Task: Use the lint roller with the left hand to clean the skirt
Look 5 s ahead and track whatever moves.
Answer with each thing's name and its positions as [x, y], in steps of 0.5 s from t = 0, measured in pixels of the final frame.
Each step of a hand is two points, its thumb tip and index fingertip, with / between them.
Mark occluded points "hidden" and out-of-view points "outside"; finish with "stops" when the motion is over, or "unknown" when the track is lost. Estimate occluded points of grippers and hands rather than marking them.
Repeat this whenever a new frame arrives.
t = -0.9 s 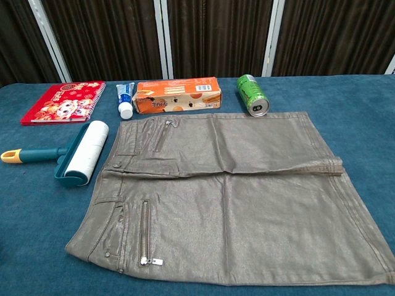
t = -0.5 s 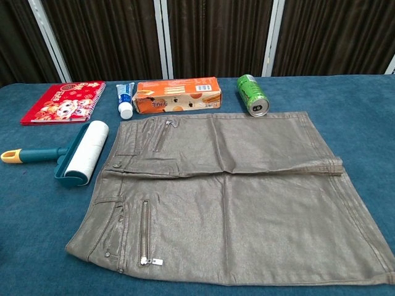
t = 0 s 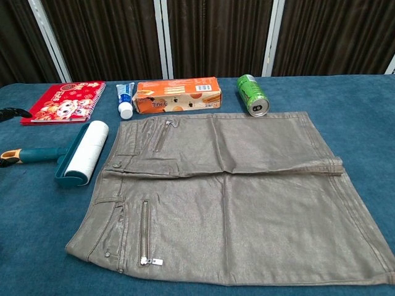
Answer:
teal and white lint roller: [69, 154] [69, 154] [69, 154] [70, 154] [68, 154] [70, 139] [105, 123] [129, 138] [173, 159] [219, 178] [231, 185]
left five-fingered robot hand: [19, 160]/[31, 116] [33, 163]/[46, 131] [45, 163]/[58, 142] [54, 161]/[63, 146] [54, 159]/[61, 148] [53, 144]/[61, 133] [85, 120]/[96, 112] [110, 130]/[122, 124] [156, 145]/[167, 139] [203, 160]/[214, 154] [215, 168]/[228, 161]

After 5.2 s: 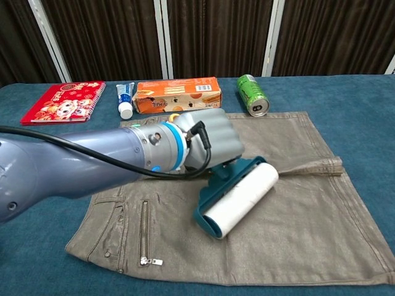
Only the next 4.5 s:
teal and white lint roller: [228, 186] [173, 159] [148, 150] [182, 166] [219, 186] [221, 184] [164, 159] [110, 147] [82, 150] [64, 154]
left five-fingered robot hand: [213, 168]/[225, 162] [157, 146]/[169, 139] [132, 138]/[144, 132] [165, 151]/[178, 145] [204, 172]/[216, 166] [206, 170]/[218, 164] [147, 146]/[159, 141] [93, 140]/[104, 134] [64, 147]/[75, 139] [28, 162]/[75, 116]

